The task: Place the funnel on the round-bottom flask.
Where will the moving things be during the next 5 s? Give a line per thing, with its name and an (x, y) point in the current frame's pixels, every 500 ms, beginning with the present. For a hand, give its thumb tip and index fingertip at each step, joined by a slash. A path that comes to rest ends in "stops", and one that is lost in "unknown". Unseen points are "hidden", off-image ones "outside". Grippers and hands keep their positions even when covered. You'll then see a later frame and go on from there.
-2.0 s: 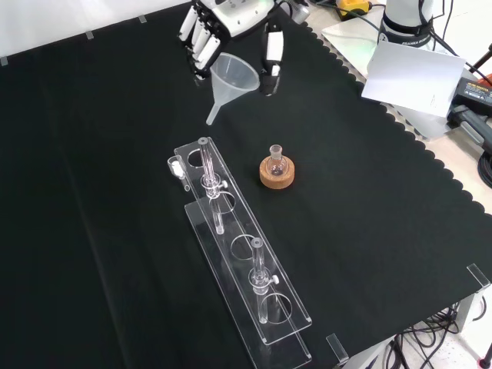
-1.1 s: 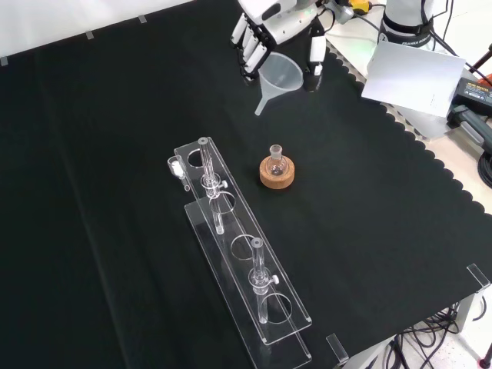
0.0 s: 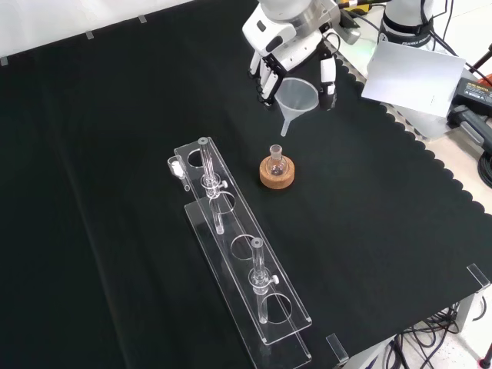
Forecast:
translucent plastic funnel: (295, 100) (297, 105) (292, 109) (287, 110) (287, 113) (285, 114) (283, 113) (282, 114) (274, 111) (292, 118) (284, 115)
white five-fingered robot hand: (327, 106)/(269, 105) (327, 111)/(271, 111) (323, 115)/(266, 115) (317, 116)/(261, 117) (317, 119)/(261, 120) (316, 120)/(259, 121) (314, 119)/(257, 119) (312, 119)/(256, 120) (304, 117)/(248, 116) (322, 122)/(266, 125) (314, 119)/(258, 120)

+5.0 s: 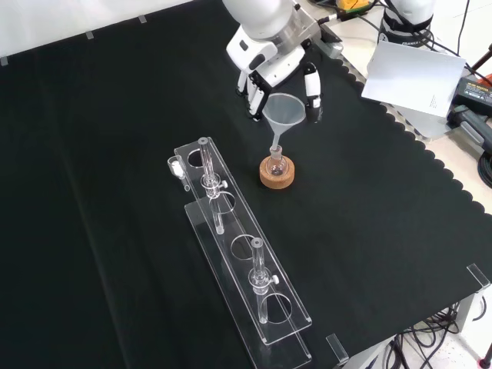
translucent plastic funnel: (284, 115) (284, 115) (285, 118) (285, 119) (285, 121) (286, 125) (284, 127) (283, 129) (282, 131) (281, 132) (276, 132)
white five-fingered robot hand: (314, 119)/(258, 120) (314, 121)/(258, 121) (315, 122)/(259, 124) (315, 124)/(259, 125) (315, 125)/(260, 127) (315, 128)/(261, 131) (313, 131)/(259, 133) (312, 134)/(258, 135) (311, 136)/(257, 138) (309, 137)/(255, 139) (304, 137)/(249, 142)

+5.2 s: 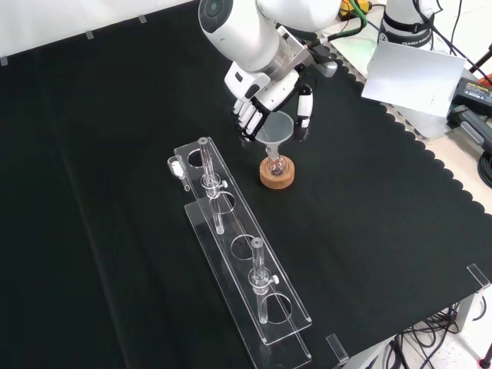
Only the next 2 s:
white five-fingered robot hand: (301, 137)/(245, 143) (304, 137)/(249, 144) (308, 138)/(252, 145) stops

